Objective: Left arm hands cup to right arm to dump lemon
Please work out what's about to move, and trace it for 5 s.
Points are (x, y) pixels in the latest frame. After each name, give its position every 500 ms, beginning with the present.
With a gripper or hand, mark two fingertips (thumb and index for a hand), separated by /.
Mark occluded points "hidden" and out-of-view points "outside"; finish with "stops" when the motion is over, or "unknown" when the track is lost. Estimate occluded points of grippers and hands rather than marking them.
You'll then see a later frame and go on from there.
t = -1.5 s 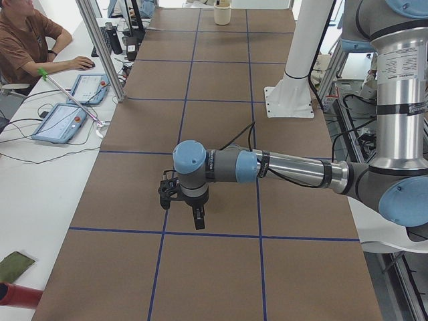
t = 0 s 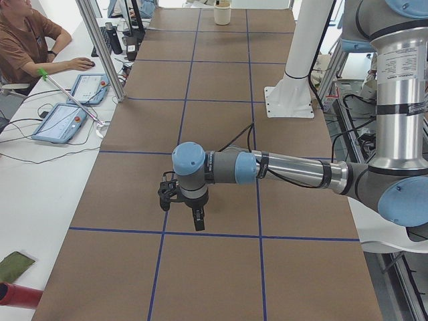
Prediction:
white mug: hidden hidden hidden (197, 185) (197, 185) (197, 185) (197, 185) (197, 184) (196, 168) (195, 148) (193, 123)
human hand on the left: (88, 62)/(95, 64) (82, 56)/(89, 58) (77, 50)/(84, 53) (69, 44)/(76, 46) (51, 36)/(59, 35) (48, 34)/(54, 33) (47, 34)/(52, 32) (47, 33)/(51, 31) (49, 32)/(53, 29) (51, 31)/(56, 28) (54, 32)/(59, 29)
robot's left gripper: (201, 227)/(199, 203) (198, 224)/(197, 200) (197, 222)/(196, 199) (190, 219)/(191, 197) (187, 195)/(189, 175) (194, 193)/(195, 175) (196, 197)/(197, 179) (198, 193)/(199, 183) (197, 180)/(197, 179) (194, 146)/(194, 145) (194, 117)/(194, 116)

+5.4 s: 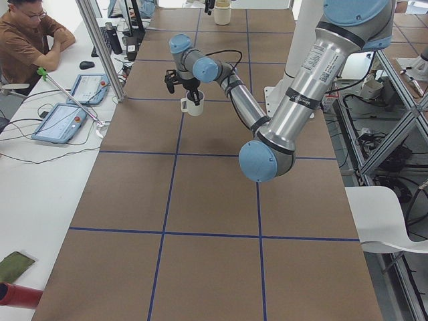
white mug: (194, 104) (193, 92) (190, 84) (189, 78) (190, 73) (195, 68) (199, 65) (203, 65) (207, 64) (210, 64) (211, 63)
robot's left gripper: (198, 105)/(198, 104) (197, 91)/(197, 91) (195, 84)/(195, 83) (193, 75)/(193, 75) (196, 71)/(195, 70) (199, 66)/(199, 66) (205, 61)/(204, 61) (211, 61)/(210, 61) (214, 61)/(214, 61) stops
robot's right gripper: (209, 16)/(206, 13) (199, 23)/(196, 20) (197, 42)/(193, 36) (200, 53)/(195, 47) (207, 62)/(202, 55) (213, 67)/(207, 59) (218, 70)/(212, 60) (220, 70)/(214, 61) (218, 69)/(212, 59) stops

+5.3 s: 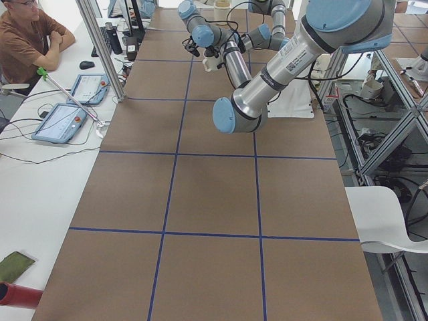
white mug: (212, 62) (213, 62) (213, 61) (214, 60) (214, 58) (210, 46) (207, 35) (206, 24) (209, 16) (213, 9) (216, 7)
robot's left gripper: (218, 57)/(217, 57) (219, 57)/(218, 56) (219, 56)/(219, 56) (222, 57)/(217, 53) (221, 55)/(210, 48) (215, 55)/(203, 46) stops
robot's right gripper: (217, 68)/(211, 58) (217, 68)/(211, 58) (216, 68)/(211, 58) (216, 67)/(211, 59) (215, 66)/(210, 58) (206, 56)/(203, 48) (201, 40)/(200, 35) (201, 31)/(201, 25) (205, 20)/(206, 17) (212, 15)/(212, 14) (216, 7)/(216, 9)

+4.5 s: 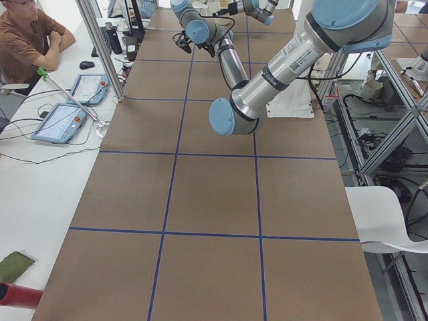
white mug: (213, 9) (216, 7) (219, 5) (222, 3) (223, 2) (223, 2) hidden hidden hidden hidden hidden
robot's right gripper: (212, 15)/(212, 15) (215, 8)/(216, 10) outside/(220, 5) outside/(223, 5) outside/(224, 6) outside/(225, 5) outside/(224, 4) outside/(221, 4) outside/(221, 2) outside outside

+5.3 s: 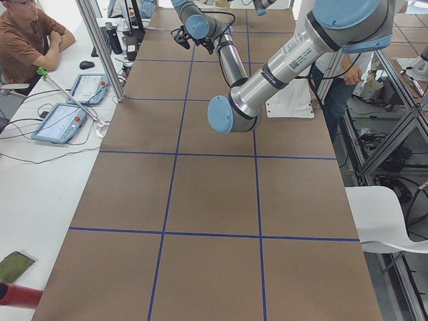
white mug: hidden hidden hidden (203, 3) (200, 13) (196, 29) (192, 43) (193, 51) (194, 55) stops
human hand on the left: (49, 34)/(55, 31) (49, 34)/(55, 31) (49, 34)/(55, 31) (49, 34)/(55, 31) (49, 34)/(55, 31) (49, 34)/(55, 31) (49, 34)/(55, 31) (49, 34)/(55, 31) (49, 27)/(53, 25) (49, 19)/(50, 16) (46, 17)/(47, 12)
robot's left gripper: (211, 54)/(199, 46) (211, 55)/(199, 47) (210, 56)/(198, 48) (209, 55)/(197, 48) (209, 55)/(197, 47) (208, 55)/(196, 47) (205, 56)/(193, 48) (204, 55)/(192, 47) (200, 54)/(189, 44) (196, 51)/(186, 41) (195, 54)/(185, 45)
robot's right gripper: outside outside/(216, 0) outside/(210, 1) outside/(205, 5) (195, 6)/(198, 13) (186, 27)/(188, 32) (192, 47)/(193, 50) (195, 57)/(194, 57) (195, 65)/(194, 61) stops

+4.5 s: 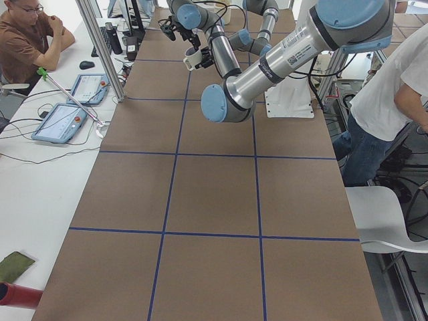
human hand on the left: (49, 19)/(51, 16) (46, 17)/(47, 13) (43, 15)/(43, 9) (43, 14)/(42, 9) (43, 14)/(42, 9) (43, 14)/(43, 9) (45, 25)/(47, 21) (46, 36)/(51, 33) stops
robot's left gripper: (197, 51)/(186, 41) (195, 54)/(185, 44) (202, 58)/(193, 49) (205, 57)/(197, 50) (206, 56)/(199, 49) (206, 55)/(200, 50) (206, 55)/(201, 51) (204, 53)/(204, 53) (205, 53)/(204, 53) (205, 53)/(204, 52) (196, 51)/(195, 50)
robot's right gripper: (195, 67)/(193, 60) (196, 68)/(194, 59) (197, 66)/(195, 57) (196, 64)/(195, 55) (198, 64)/(197, 55) (199, 64)/(197, 55) (199, 64)/(198, 55) (200, 64)/(198, 55) (201, 64)/(199, 53) (202, 64)/(200, 53) (204, 62)/(202, 52)

